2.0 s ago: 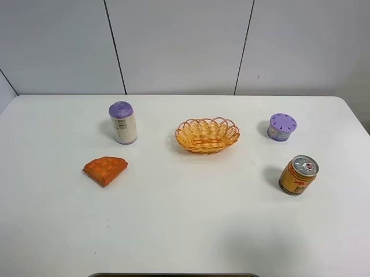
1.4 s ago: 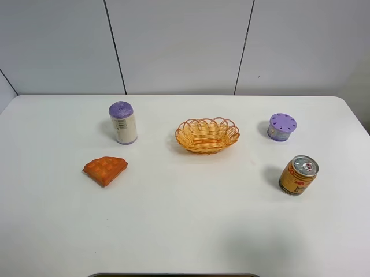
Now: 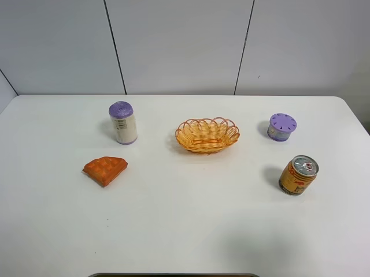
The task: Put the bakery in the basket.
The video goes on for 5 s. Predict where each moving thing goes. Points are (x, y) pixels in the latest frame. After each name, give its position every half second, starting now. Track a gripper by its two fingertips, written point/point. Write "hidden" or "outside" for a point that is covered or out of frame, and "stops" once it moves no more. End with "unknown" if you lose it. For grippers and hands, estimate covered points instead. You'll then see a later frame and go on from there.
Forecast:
black robot gripper: outside (25, 140)/(1, 133) (66, 136)/(42, 117) (97, 143)/(87, 125) (110, 156)/(106, 140) (117, 168)/(114, 152) (120, 175)/(118, 159) (121, 180)/(118, 164) (120, 177)/(118, 163) (120, 176)/(118, 162) (120, 174)/(117, 161)

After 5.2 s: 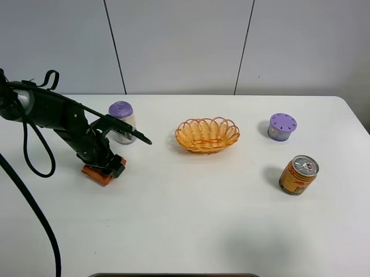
orange waffle piece: (104, 170) (102, 141) (115, 110) (145, 87) (176, 90) (201, 101) (211, 111) (212, 120) (212, 125) (212, 130) (212, 132)
black robot gripper: (120, 174)/(117, 160) (119, 144)/(114, 129) (132, 111)/(123, 96) (162, 89)/(152, 74) (192, 95)/(184, 81) (216, 110)/(210, 97) (225, 121)/(220, 108) (225, 131)/(221, 117) (224, 133)/(224, 118) (223, 135)/(226, 120) (223, 135)/(227, 119)

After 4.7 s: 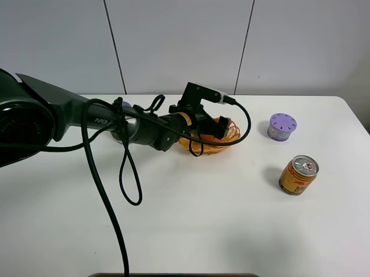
black robot gripper: (223, 136)/(227, 120) (223, 134)/(228, 118) (224, 105)/(231, 89) (199, 76)/(214, 58) outside outside outside outside outside outside outside

